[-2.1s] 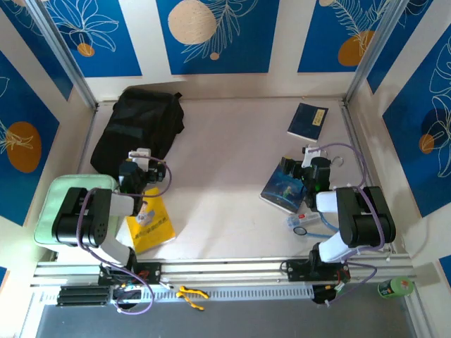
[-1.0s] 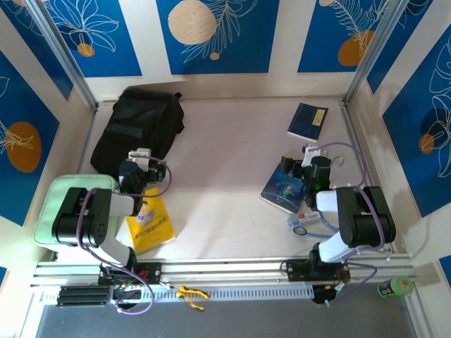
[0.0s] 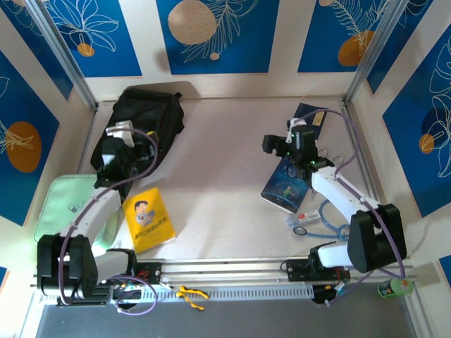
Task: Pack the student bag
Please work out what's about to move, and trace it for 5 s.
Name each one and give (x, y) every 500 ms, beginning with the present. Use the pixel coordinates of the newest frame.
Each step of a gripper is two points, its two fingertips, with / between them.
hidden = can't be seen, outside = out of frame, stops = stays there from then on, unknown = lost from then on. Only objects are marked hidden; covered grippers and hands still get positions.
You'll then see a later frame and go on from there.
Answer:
black backpack: (138, 134) (139, 134) (152, 136) (200, 143) (211, 143) (211, 144) (210, 148) stops
robot's left gripper: (125, 137)/(150, 134) (146, 128)/(166, 122) (177, 136)/(190, 132) (233, 146)/(244, 143) (218, 146)/(229, 143) (214, 185)/(218, 184) (217, 187)/(222, 187) (223, 177)/(233, 173) (229, 171)/(237, 167) (234, 168)/(239, 165) (230, 165)/(235, 166)
robot's right gripper: (268, 141)/(292, 143) (247, 153)/(268, 161) (240, 157)/(259, 165) (258, 162)/(273, 172) (239, 161)/(251, 168) (241, 169)/(247, 173) (241, 169)/(247, 173) (241, 165)/(246, 169) (242, 169)/(246, 173) stops

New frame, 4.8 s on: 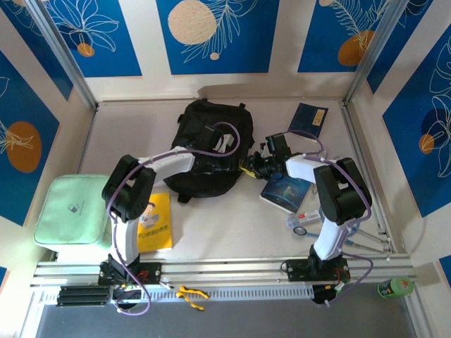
black backpack: (210, 149) (210, 149) (210, 149) (210, 149) (210, 149) (210, 149) (210, 149) (206, 149) (206, 149) (213, 139) (219, 135)
robot's left gripper: (232, 165)/(238, 165) (226, 168)/(231, 169) (230, 171)/(235, 172) (230, 174)/(236, 175) (233, 173)/(236, 174) (234, 174)/(238, 175) (234, 173)/(235, 173) (230, 167)/(231, 168) (225, 170)/(226, 171) (206, 178)/(206, 178) (191, 178)/(191, 179)
robot's right gripper: (242, 169)/(246, 173) (242, 169)/(247, 172) (242, 169)/(247, 173) (242, 170)/(247, 173) (242, 169)/(247, 173) (242, 169)/(247, 173) (246, 164)/(251, 169) (243, 149)/(251, 156) (240, 155)/(240, 155) (242, 150)/(242, 151) (246, 146)/(247, 146)

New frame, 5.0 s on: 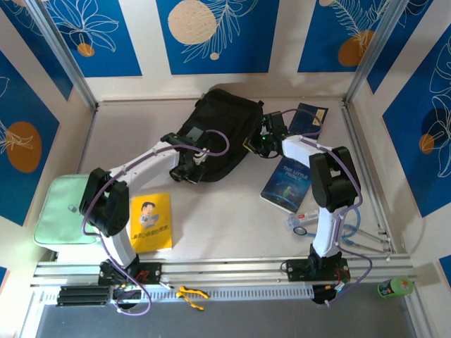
black backpack: (219, 135) (225, 137) (231, 143) (231, 143) (231, 143) (206, 142) (202, 143) (202, 144) (204, 144) (206, 144) (207, 143)
robot's left gripper: (191, 178)/(191, 179) (218, 175)/(218, 176) (239, 179)/(239, 179) (231, 184)/(231, 185) (210, 186)/(210, 186) (213, 193)/(213, 193) (224, 186)/(224, 186) (223, 187)/(224, 187) (206, 194)/(206, 194) (198, 191)/(198, 192) (199, 193)/(200, 193)
robot's right gripper: (246, 146)/(246, 146) (249, 143)/(258, 153) (250, 164)/(260, 178) (248, 176)/(251, 180) (252, 177)/(253, 179) (242, 163)/(244, 165) (246, 157)/(255, 168) (235, 174)/(242, 182) (241, 176)/(243, 178) stops

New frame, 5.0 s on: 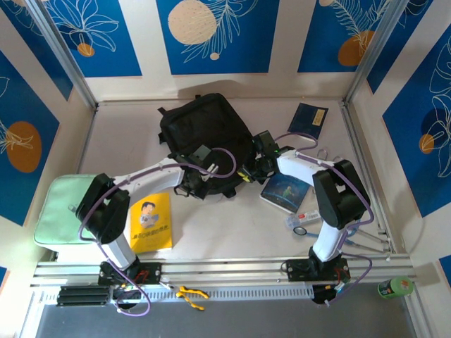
black backpack: (207, 143) (211, 143) (213, 144) (213, 144) (214, 144) (215, 143) (215, 141) (209, 140) (199, 134) (199, 134) (208, 135)
robot's left gripper: (199, 193)/(200, 193) (221, 175)/(221, 176) (220, 182)/(221, 182) (211, 193)/(211, 194) (208, 191)/(209, 191) (200, 183)/(200, 184) (190, 170)/(190, 170) (168, 161)/(182, 161) (169, 164)/(185, 160) (187, 161)/(200, 157) (196, 168)/(208, 166)
robot's right gripper: (242, 176)/(244, 178) (239, 167)/(250, 179) (237, 175)/(245, 185) (241, 181)/(242, 183) (244, 179)/(244, 180) (245, 178)/(246, 179) (245, 175)/(245, 176) (229, 176)/(230, 177) (212, 165)/(223, 174) (224, 147)/(236, 155) (226, 149)/(238, 157)

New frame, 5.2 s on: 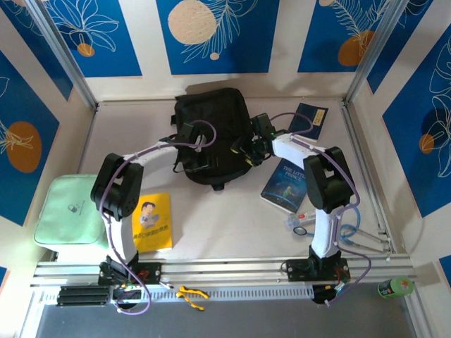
yellow book: (151, 223) (151, 223) (151, 223) (163, 217) (183, 208) (186, 207) (186, 207) (189, 208) (189, 206) (189, 204) (180, 184)
robot's left gripper: (203, 167)/(215, 165) (170, 171)/(193, 165) (145, 220)/(166, 210) (158, 222)/(177, 212) (180, 206)/(198, 194) (156, 208)/(176, 195) (165, 213)/(182, 202) (169, 213)/(184, 203) (177, 206)/(186, 197) (179, 207)/(182, 204) (170, 188)/(171, 187)
robot's right gripper: (235, 152)/(247, 161) (236, 149)/(254, 160) (220, 166)/(241, 174) (218, 168)/(239, 176) (214, 173)/(235, 178) (197, 196)/(213, 195) (199, 200)/(207, 199) (199, 201)/(207, 200) (202, 200)/(208, 199) (203, 199)/(208, 199) (205, 179)/(219, 182)

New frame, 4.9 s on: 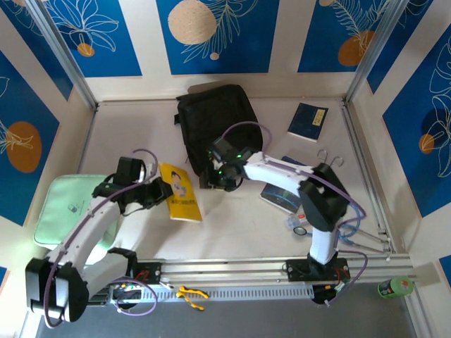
black backpack: (220, 132) (220, 132) (220, 132) (220, 132) (220, 132) (220, 132) (220, 132) (207, 138) (199, 141) stops
yellow book: (180, 193) (183, 151) (191, 131) (194, 126) (198, 131) (228, 140) (250, 156) (244, 157) (249, 153) (263, 149) (265, 149)
robot's left gripper: (172, 194)/(173, 193) (174, 156)/(175, 155) (186, 138)/(186, 136) (190, 134)/(190, 132) (190, 135)/(191, 132) (199, 146)/(214, 138) (208, 161)/(224, 158) (198, 179)/(214, 177) (203, 167)/(219, 178) (205, 171)/(214, 183) (207, 173)/(212, 181)
robot's right gripper: (204, 188)/(216, 189) (220, 160)/(233, 171) (218, 139)/(223, 158) (209, 131)/(211, 146) (211, 137)/(212, 139) (236, 143)/(238, 145) (261, 160)/(262, 162) (253, 164)/(254, 165) (265, 149)/(267, 151) (273, 153)/(275, 155) (274, 155)/(275, 157)

